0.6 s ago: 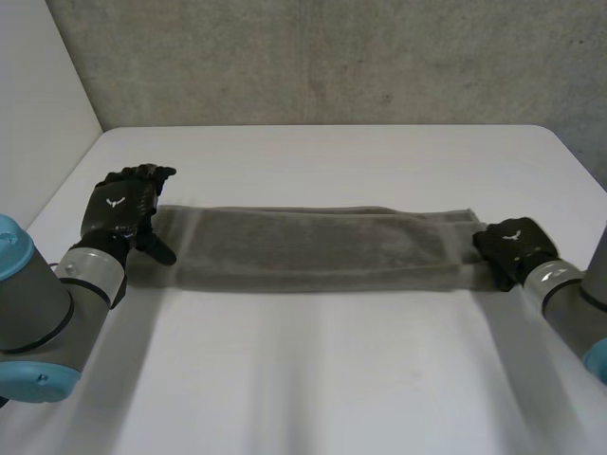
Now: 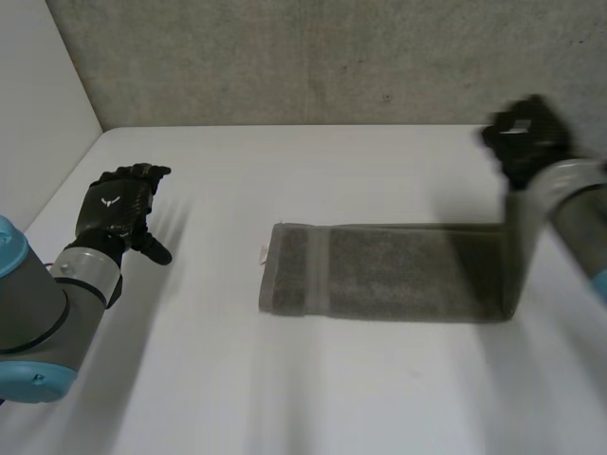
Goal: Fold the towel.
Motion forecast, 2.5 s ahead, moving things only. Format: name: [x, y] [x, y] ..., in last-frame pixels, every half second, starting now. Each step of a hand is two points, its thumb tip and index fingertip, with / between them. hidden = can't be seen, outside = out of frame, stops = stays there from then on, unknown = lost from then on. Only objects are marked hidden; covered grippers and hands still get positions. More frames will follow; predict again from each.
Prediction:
gray towel: [414, 268] [363, 267] [363, 267] [351, 268] [334, 270] [336, 272]
left robot hand: [168, 260]/[169, 170] [184, 258]/[190, 167] [254, 273]/[270, 182] [255, 252]/[269, 156] [233, 228]/[241, 127] [301, 285]/[321, 195]
right robot hand: [503, 163]/[484, 136] [298, 256]/[282, 231] [406, 288]/[394, 252] [364, 307]/[354, 269] [272, 311]/[259, 272] [386, 297]/[357, 218]

